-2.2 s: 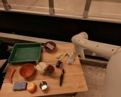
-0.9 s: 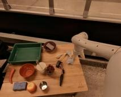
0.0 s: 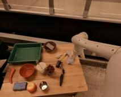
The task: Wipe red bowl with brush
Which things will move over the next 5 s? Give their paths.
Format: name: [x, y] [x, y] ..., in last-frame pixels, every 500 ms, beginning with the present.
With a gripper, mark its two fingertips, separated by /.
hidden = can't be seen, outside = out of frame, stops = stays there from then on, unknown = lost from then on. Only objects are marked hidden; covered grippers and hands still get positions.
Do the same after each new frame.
black dish brush: [61, 73] [61, 73] [61, 73] [61, 73] [61, 73] [61, 73] [61, 72] [61, 72] [61, 71] [64, 62] [64, 54]
robot's right gripper: [72, 58]/[85, 58] [72, 58]/[84, 58] [68, 61]/[80, 60] [64, 66]/[76, 64] [60, 72]/[72, 69] [58, 73]/[69, 69] [59, 71]/[68, 68] [63, 69]/[65, 69] [64, 68]/[64, 68] [67, 60]/[68, 60] [67, 51]/[68, 51]

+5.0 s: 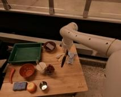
black dish brush: [64, 54] [58, 56] [52, 58] [45, 60] [36, 64] [25, 71] [25, 73] [26, 74] [26, 73] [29, 74] [30, 70]
robot's right gripper: [67, 51]/[68, 51] [58, 53]/[59, 52] [55, 55]/[55, 55] [51, 56]/[52, 55] [38, 60]/[39, 59] [26, 67]/[26, 66] [27, 70]/[27, 69] [27, 70]/[27, 69] [26, 69]/[26, 69] [29, 70]/[29, 69] [31, 67]/[32, 66]

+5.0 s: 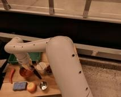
black dish brush: [30, 70] [31, 73] [31, 75] [32, 73] [30, 70] [28, 74] [30, 73] [32, 71] [30, 73] [32, 74] [32, 70]
robot's right gripper: [31, 67]/[32, 66] [28, 68]/[28, 67] [30, 71]/[30, 70] [33, 70]/[33, 69] [30, 65]/[30, 65] [27, 69]/[28, 69] [32, 72]/[32, 71] [33, 68]/[33, 67] [29, 70]/[30, 69] [34, 72]/[34, 71] [33, 66]/[33, 66]

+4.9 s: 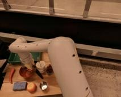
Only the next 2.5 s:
black dish brush: [32, 70] [29, 71] [32, 73] [31, 71] [28, 71] [31, 75]
robot's right gripper: [34, 67]/[34, 66] [29, 67]/[29, 66] [32, 71]/[33, 71] [33, 68]/[33, 67] [28, 68]/[29, 67] [32, 72]/[32, 71]

